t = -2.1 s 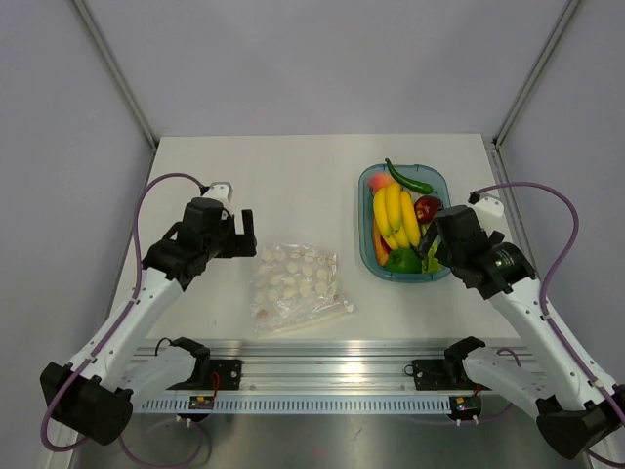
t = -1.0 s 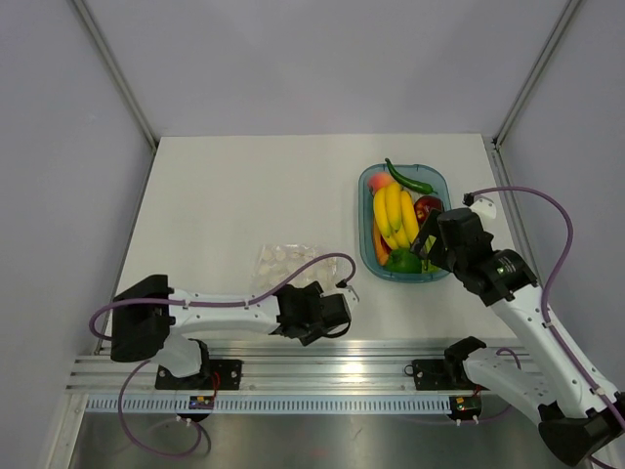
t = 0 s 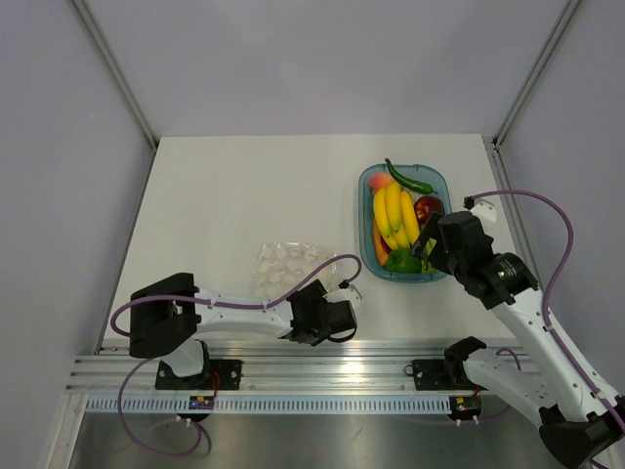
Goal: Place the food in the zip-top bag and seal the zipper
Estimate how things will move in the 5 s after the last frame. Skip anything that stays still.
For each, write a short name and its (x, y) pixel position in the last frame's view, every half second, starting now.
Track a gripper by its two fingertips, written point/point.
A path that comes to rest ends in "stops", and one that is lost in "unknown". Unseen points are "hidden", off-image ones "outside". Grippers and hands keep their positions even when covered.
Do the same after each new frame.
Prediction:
clear dotted zip-top bag: (295, 285) (293, 281) (292, 272) (299, 265) (311, 259) (312, 250) stops
robot's left gripper: (297, 302)/(313, 325) (299, 301)/(311, 318) (310, 301)/(310, 301) (312, 268)/(312, 268) (323, 253)/(323, 253) (314, 242)/(314, 242) (300, 249)/(312, 251) (300, 242)/(318, 244) (308, 244)/(316, 245) (289, 242)/(310, 244) (302, 252)/(314, 256)
robot's right gripper: (416, 244)/(450, 259) (415, 245)/(448, 259) (413, 250)/(446, 264) (382, 255)/(412, 265) (329, 260)/(357, 263) (333, 255)/(333, 255) (322, 237)/(322, 237) (324, 241)/(324, 241) (326, 245)/(326, 245) (333, 249)/(333, 249) (326, 244)/(326, 244)

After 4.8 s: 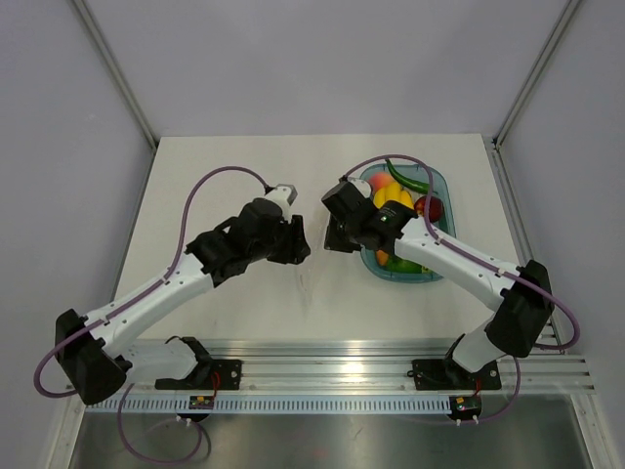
clear dotted zip-top bag: (311, 248) (310, 251) (309, 251) (305, 237) (294, 214) (297, 221) (301, 232) stops
robot's left gripper: (295, 248)/(309, 250) (303, 252)/(316, 255) (305, 248)/(316, 251) (290, 231)/(290, 231) (262, 211)/(262, 211) (286, 232)/(286, 232) (294, 235)/(294, 235) (298, 229)/(298, 229) (300, 230)/(300, 230) stops
robot's right gripper: (328, 245)/(328, 245) (324, 244)/(324, 244) (322, 244)/(322, 244) (325, 241)/(325, 241) (322, 220)/(322, 220) (333, 226)/(336, 227) (327, 223)/(346, 226) (384, 239)/(414, 249) (395, 261)/(419, 269) (397, 256)/(417, 262) (401, 258)/(415, 262)

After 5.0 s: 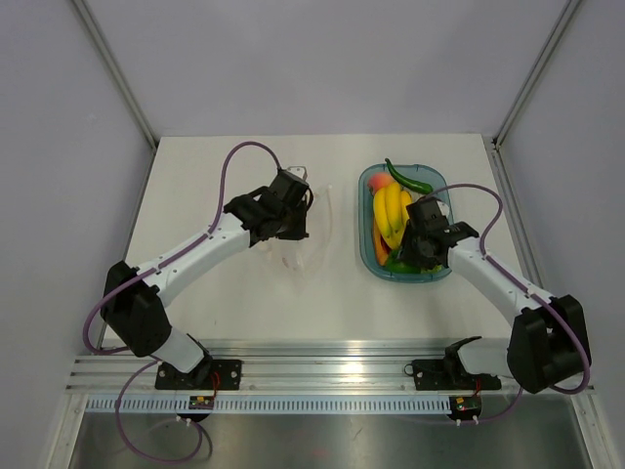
clear dotted zip-top bag: (301, 234) (316, 240) (317, 240) (314, 241) (313, 241) (313, 241) (313, 241) (314, 241) (319, 248) (325, 243) (333, 233)
green bell pepper: (402, 261) (401, 261) (400, 261) (400, 261) (401, 261) (393, 254) (366, 231) (342, 216) (339, 225) (336, 235) (332, 244)
robot's left gripper: (303, 233)/(303, 233) (324, 239)/(324, 239) (322, 240)/(322, 240) (320, 240)/(320, 240) (320, 240)/(320, 240) (320, 240)/(320, 240) (325, 239)/(325, 239) (328, 237)/(328, 237) (329, 233)/(329, 233) (332, 225)/(332, 225) (331, 223)/(331, 223)
robot's right gripper: (401, 258)/(415, 262) (412, 250)/(412, 250) (388, 255)/(396, 255) (387, 257)/(397, 256) (392, 254)/(395, 253) (400, 247)/(400, 247) (383, 212)/(383, 212) (346, 206)/(346, 206) (342, 217)/(342, 217) (335, 227)/(343, 229) (348, 220)/(369, 225)

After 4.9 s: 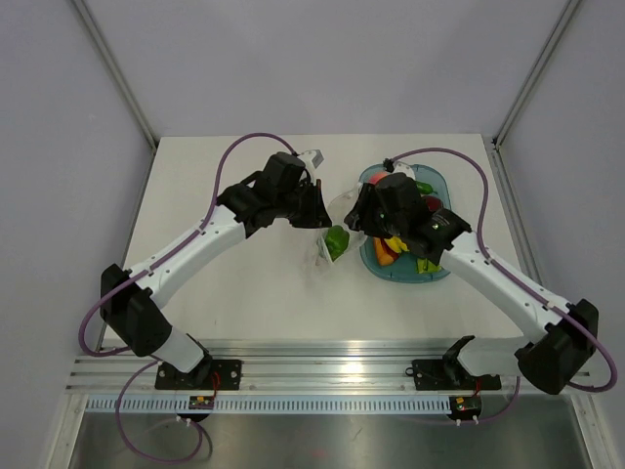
clear dotted zip-top bag: (333, 233) (334, 234) (332, 232) (332, 218) (326, 212) (308, 220) (307, 216) (315, 209) (321, 214) (323, 216) (330, 217)
green bell pepper: (334, 242) (326, 249) (322, 251) (334, 244) (330, 241) (297, 244) (299, 241) (309, 233) (312, 236) (312, 238) (318, 238)
robot's left gripper: (331, 223)/(331, 223) (329, 221)/(329, 221) (324, 224)/(324, 224) (320, 220)/(320, 220) (301, 205)/(301, 205) (301, 212)/(301, 212) (302, 215)/(302, 215) (305, 198)/(305, 198) (316, 211)/(316, 211) (319, 214)/(319, 214) (318, 198)/(318, 198)
robot's right gripper: (346, 220)/(364, 224) (351, 238)/(370, 243) (357, 224)/(381, 232) (354, 241)/(354, 241) (350, 215)/(350, 215) (337, 219)/(360, 221) (421, 213)/(443, 226) (425, 204)/(445, 226) (419, 197)/(437, 221) (423, 199)/(437, 219) (432, 188)/(448, 208)

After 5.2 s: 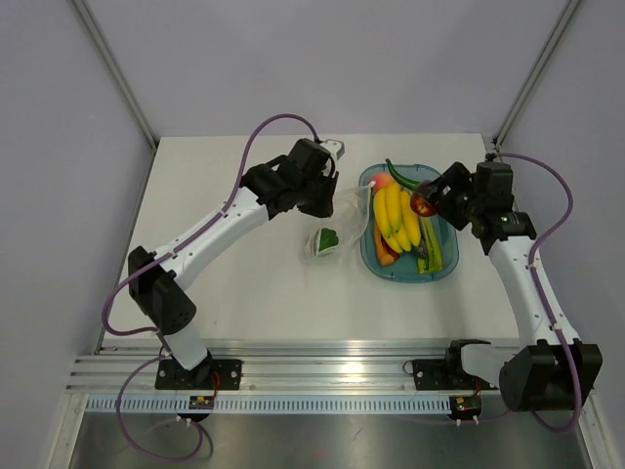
clear dotted zip-top bag: (338, 222) (333, 225) (331, 227) (336, 230) (339, 231) (340, 229) (339, 229) (338, 229) (334, 232) stops
green bell pepper: (324, 241) (323, 241) (321, 245) (326, 249) (325, 250) (321, 249) (322, 247) (322, 246) (320, 246) (311, 247) (311, 248)
dark red apple: (424, 201) (359, 194) (356, 209) (354, 205) (350, 220) (344, 242) (342, 244) (341, 245) (340, 246) (336, 246) (333, 248)
robot's right gripper: (419, 192)/(438, 209) (353, 193)/(375, 201) (347, 207)/(370, 217) (339, 198)/(366, 208) (342, 197)/(372, 208) (362, 202)/(382, 209) (369, 232)/(376, 234) (353, 219)/(356, 220) (336, 246)/(337, 246) (338, 250)/(340, 250) (344, 217)/(355, 219)

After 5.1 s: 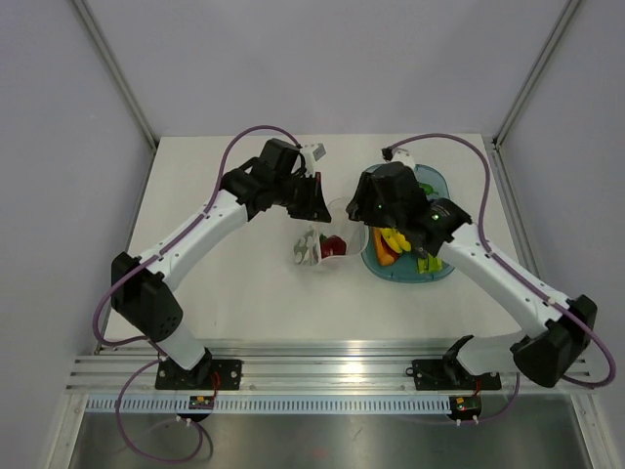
clear dotted zip-top bag: (330, 233) (333, 226) (327, 217) (314, 219) (313, 232) (308, 224) (312, 229) stops
green bell pepper: (311, 248) (319, 244) (318, 238) (301, 237) (298, 240) (289, 246) stops
dark red apple: (333, 248) (337, 243) (335, 235) (323, 234) (320, 239) stops
bunch of yellow bananas: (396, 217) (396, 217) (396, 217) (396, 217) (396, 217) (396, 217) (396, 217) (395, 215) (393, 209) (379, 204) (359, 217)
robot's left gripper: (331, 219)/(331, 219) (329, 218)/(329, 218) (305, 188)/(305, 188) (295, 191)/(295, 191) (298, 231)/(298, 231) (302, 214)/(302, 214) (303, 214)/(303, 214) (305, 215)/(305, 215) (307, 216)/(307, 216) (308, 215)/(308, 215) (308, 210)/(308, 210)
robot's right gripper: (348, 208)/(367, 212) (364, 245)/(364, 245) (352, 208)/(352, 208) (343, 201)/(343, 201) (346, 241)/(346, 241) (348, 212)/(372, 216) (392, 204)/(423, 212) (382, 207)/(407, 213) (388, 197)/(410, 202) (380, 193)/(400, 197) (365, 210)/(371, 215)

